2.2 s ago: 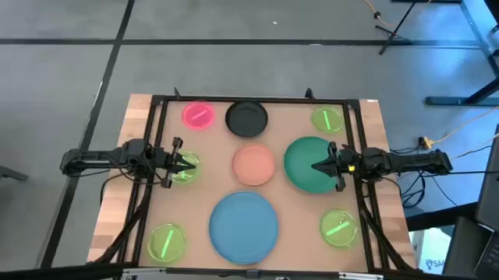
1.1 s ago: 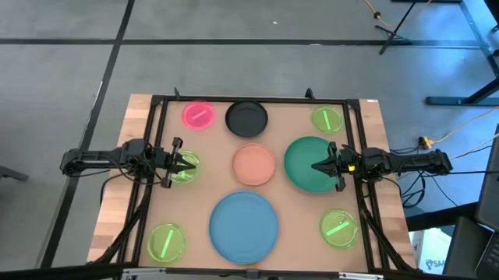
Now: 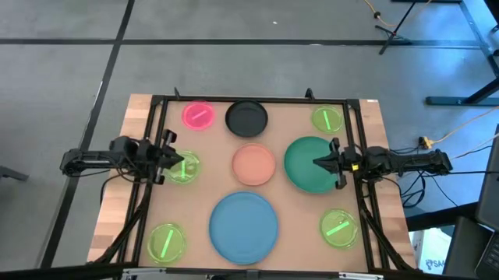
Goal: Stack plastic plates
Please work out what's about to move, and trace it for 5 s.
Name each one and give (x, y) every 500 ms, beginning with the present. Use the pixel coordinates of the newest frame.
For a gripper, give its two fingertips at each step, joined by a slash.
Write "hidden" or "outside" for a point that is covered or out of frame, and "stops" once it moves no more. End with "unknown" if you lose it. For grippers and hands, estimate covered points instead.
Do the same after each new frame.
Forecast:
teal plate: (312, 164) (312, 164) (312, 164) (312, 164) (312, 164) (311, 162) (310, 161) (305, 163) (284, 182) (254, 220) (238, 226)
salmon pink plate: (253, 164) (253, 164) (253, 164) (253, 164) (253, 164) (253, 164) (253, 164) (247, 165) (238, 167) stops
robot's left gripper: (183, 158)/(183, 158) (203, 164)/(203, 165) (226, 186)/(226, 187) (244, 192)/(244, 192) (268, 183)/(268, 190) (290, 183)/(289, 189) (293, 178)/(291, 183) (290, 184)/(290, 184) (286, 209)/(285, 209) (249, 254)/(249, 254) (237, 257)/(237, 258)
robot's right gripper: (314, 161)/(314, 161) (314, 158)/(314, 158) (308, 161)/(308, 161) (304, 164)/(304, 164) (293, 163)/(293, 163) (293, 161)/(293, 161) (293, 161)/(293, 161) (293, 159)/(293, 159) (303, 170)/(303, 170) (310, 186)/(310, 186) (307, 188)/(307, 188)

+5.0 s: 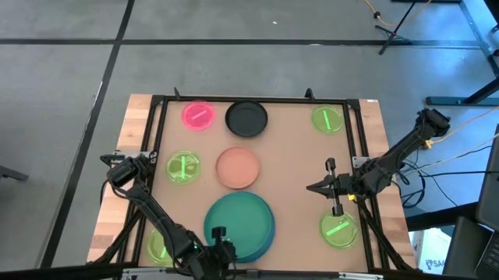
black plate: (246, 119) (246, 119) (246, 119) (246, 119) (246, 119) (246, 119) (246, 118) (246, 117) (244, 118) (247, 126) (249, 171)
robot's left gripper: (237, 257)/(237, 258) (241, 258)/(241, 265) (262, 233)/(261, 240) (252, 158)/(253, 166) (248, 138)/(248, 144) (235, 130)/(235, 135) (238, 133)/(237, 138) (239, 132)/(238, 138) (240, 137)/(240, 138) (247, 140)/(247, 141) (244, 192)/(244, 193)
robot's right gripper: (307, 188)/(307, 188) (305, 189)/(305, 189) (300, 194)/(300, 186) (302, 202)/(300, 190) (301, 200)/(301, 189) (297, 198)/(299, 188) stops

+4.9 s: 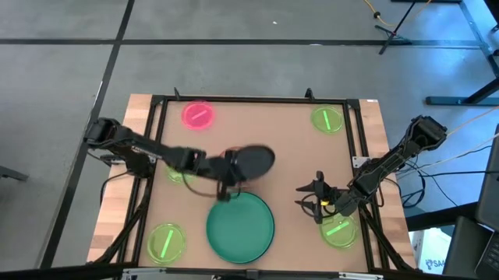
salmon pink plate: (238, 167) (238, 167) (238, 167) (238, 167) (238, 167) (238, 167) (238, 167) (238, 167) (238, 167) (237, 170) (237, 186)
black plate: (250, 163) (243, 205) (238, 216) (235, 222) (241, 229) stops
robot's left gripper: (247, 180)/(246, 181) (233, 224)/(233, 225) (230, 234)/(229, 235) (230, 235)/(229, 240) (235, 218)/(234, 225) (230, 177)/(232, 183) (219, 157)/(223, 162) (216, 155)/(220, 159) (218, 157)/(222, 161) (221, 157)/(222, 157) (223, 147)/(223, 147)

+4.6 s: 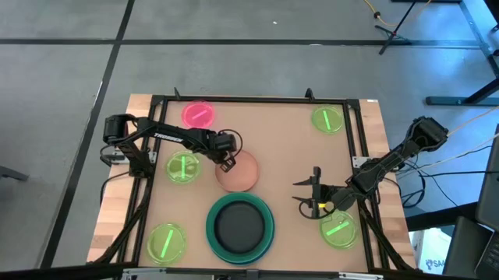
salmon pink plate: (237, 171) (238, 190) (238, 209) (239, 222) (239, 226) stops
translucent green plate: (183, 167) (183, 167) (183, 167) (183, 167) (183, 167) (183, 167) (183, 167) (183, 167) (183, 167) (182, 165) (211, 188)
robot's left gripper: (223, 156)/(223, 157) (223, 145)/(224, 145) (233, 167)/(233, 167) (235, 200)/(235, 200) (234, 201)/(235, 205) (216, 195)/(217, 200) (198, 182)/(201, 189) (187, 181)/(189, 189) (185, 180)/(187, 187) (187, 182)/(187, 183) (214, 199)/(214, 199)

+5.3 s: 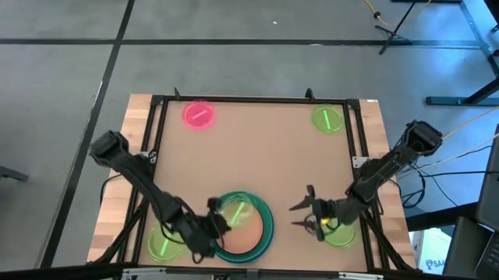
translucent green plate: (235, 213) (237, 225) stops
translucent hot pink plate: (198, 115) (198, 115) (198, 115) (198, 115) (199, 114) (199, 111) (209, 125) (230, 172) (241, 215) (238, 224) (238, 224)
robot's left gripper: (231, 228)/(231, 228) (235, 237)/(234, 242) (229, 196)/(229, 202) (207, 142)/(208, 147) (204, 128)/(204, 133) (203, 126)/(203, 129) (209, 135)/(209, 135) (227, 180)/(227, 180) (232, 241)/(232, 241) (226, 241)/(224, 247) (187, 219)/(187, 225)
robot's right gripper: (290, 223)/(289, 210) (290, 234)/(289, 221) (296, 233)/(295, 220) (295, 221)/(296, 209) (293, 216)/(295, 204) (288, 205)/(291, 194) (285, 199)/(288, 188) (282, 196)/(284, 185) (285, 222)/(284, 210) (295, 237)/(294, 224) (293, 238)/(292, 225)

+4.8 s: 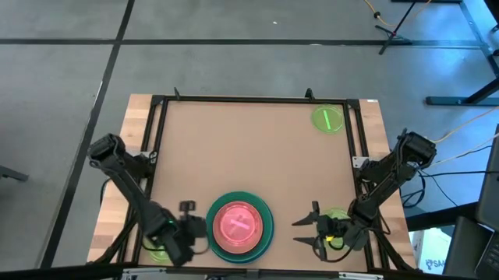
translucent green plate: (166, 241) (166, 241) (166, 241) (165, 242) (189, 236) (213, 230) (233, 224) (236, 223) stops
robot's left gripper: (202, 229)/(201, 236) (175, 214)/(175, 220) (169, 215)/(169, 220) (169, 219)/(169, 223) (171, 225)/(171, 225) (207, 213)/(207, 213) (228, 202)/(228, 203) (232, 205)/(229, 211) (217, 195)/(215, 201) (214, 185)/(213, 191) (216, 183)/(215, 189)
robot's right gripper: (293, 238)/(292, 225) (293, 237)/(292, 225) (293, 236)/(292, 223) (286, 225)/(287, 213) (286, 223)/(287, 211) (286, 222)/(287, 210) (286, 217)/(288, 205) (277, 192)/(282, 182) (296, 136)/(305, 131) (312, 127)/(321, 123) (317, 127)/(319, 125)

